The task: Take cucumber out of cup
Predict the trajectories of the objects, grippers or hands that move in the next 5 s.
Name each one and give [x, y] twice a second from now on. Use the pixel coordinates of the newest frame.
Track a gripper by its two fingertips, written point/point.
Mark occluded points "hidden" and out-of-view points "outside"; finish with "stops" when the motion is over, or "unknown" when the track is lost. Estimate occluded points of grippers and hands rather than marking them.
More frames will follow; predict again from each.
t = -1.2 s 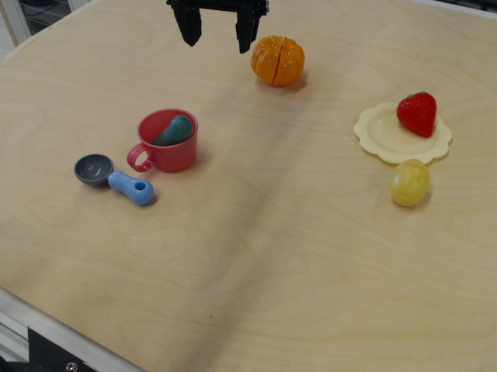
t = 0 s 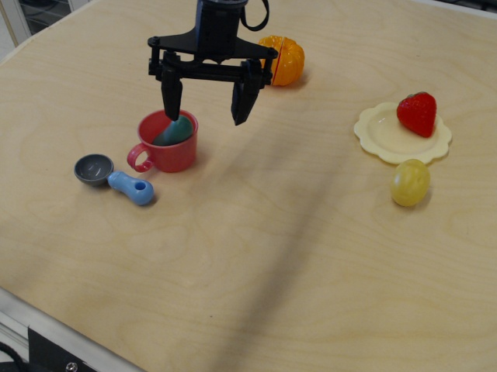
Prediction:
green toy cucumber: [171, 135] [170, 136] [169, 137] [169, 137] [162, 116] [165, 82] [233, 107] [289, 135] [311, 150] [309, 158] [314, 156]
black robot gripper: [173, 120]/[238, 125] [168, 128]/[221, 132] [163, 136]/[204, 139] [159, 142]/[191, 144] [153, 120]/[185, 121] [154, 85]/[190, 87] [217, 113]/[252, 116] [271, 141]/[302, 146] [293, 158]/[320, 164] [292, 170]/[315, 176] [280, 156]/[313, 164]

